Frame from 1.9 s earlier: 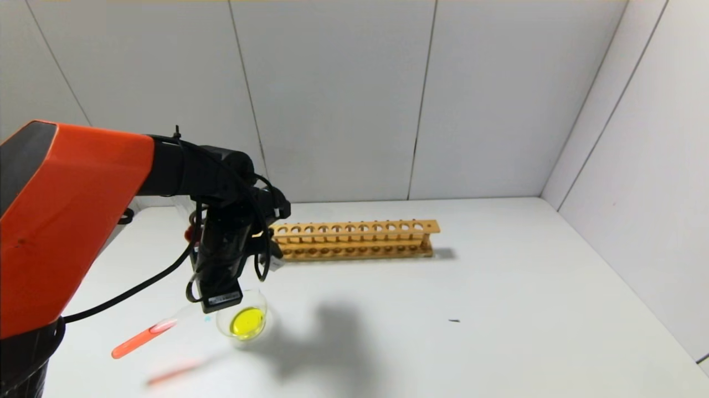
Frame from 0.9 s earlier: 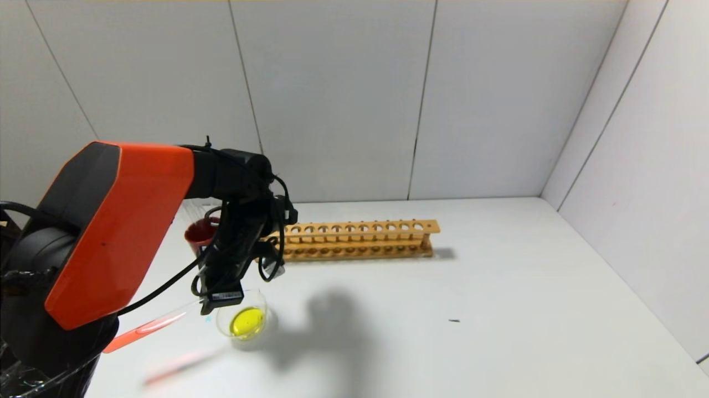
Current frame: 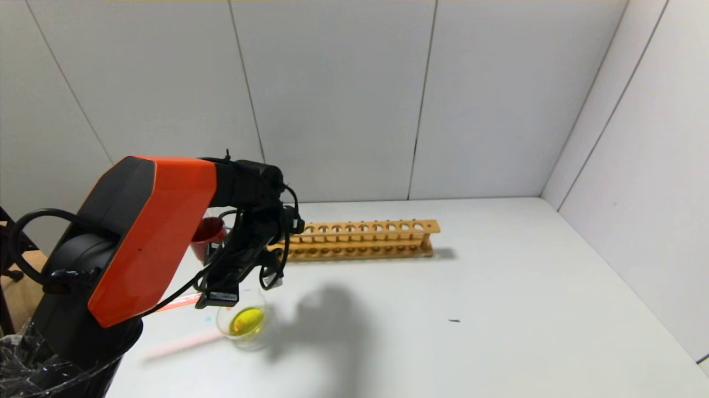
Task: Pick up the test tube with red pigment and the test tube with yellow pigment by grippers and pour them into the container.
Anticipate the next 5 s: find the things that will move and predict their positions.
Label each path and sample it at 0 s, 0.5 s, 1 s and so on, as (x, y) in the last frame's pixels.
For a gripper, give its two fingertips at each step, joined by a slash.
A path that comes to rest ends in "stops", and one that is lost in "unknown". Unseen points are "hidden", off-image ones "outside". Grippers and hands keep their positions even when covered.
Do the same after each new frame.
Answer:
test tube with red pigment: (179, 304) (186, 302) (192, 298) (193, 290) (194, 289) (196, 287) (196, 287) (196, 287) (194, 291) (189, 304) (180, 299)
robot's left gripper: (203, 296)/(202, 304) (211, 294)/(210, 302) (213, 292)/(211, 300) (209, 292)/(207, 300) (211, 292)/(209, 300) (214, 292)/(212, 300) (214, 292)/(212, 300) (215, 292)/(213, 300) (214, 288)/(212, 297) (223, 282)/(227, 290) (205, 265)/(213, 269)

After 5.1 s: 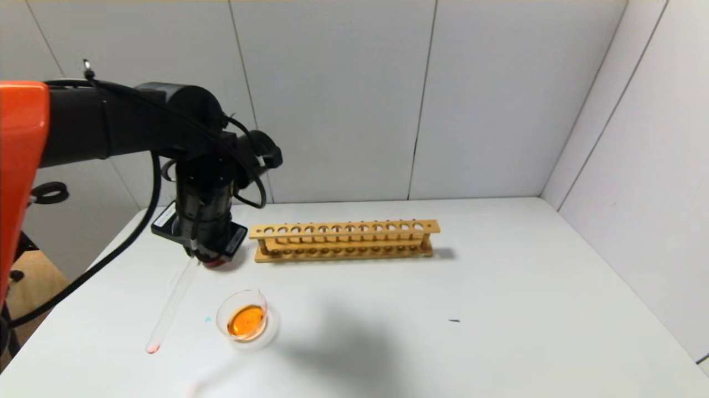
test tube with red pigment: (177, 295) (179, 243) (179, 205) (191, 189) (200, 196) (201, 208) (203, 220) (205, 229) (209, 228) (213, 225) (214, 224)
robot's left gripper: (199, 254)/(208, 257) (181, 206)/(191, 207) (173, 174)/(183, 174) (187, 160)/(195, 159) (193, 169)/(201, 168) (200, 182)/(208, 181) (199, 203)/(207, 202) (198, 216)/(206, 215) (184, 213)/(216, 208) (163, 192)/(218, 188) (125, 172)/(190, 169)

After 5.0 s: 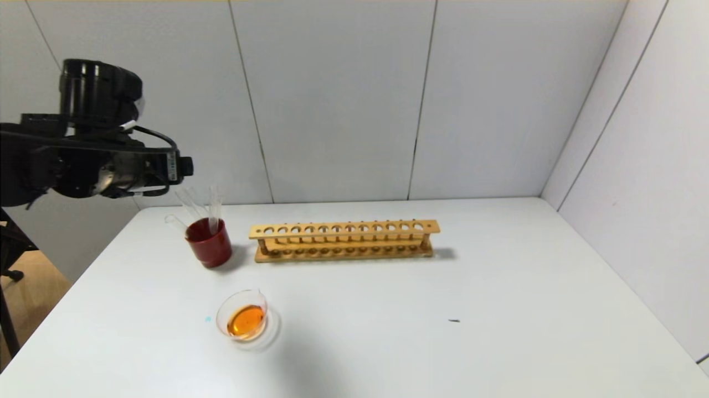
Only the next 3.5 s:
robot's left gripper: (125, 172)/(190, 169) outside/(87, 161) outside outside outside outside outside outside

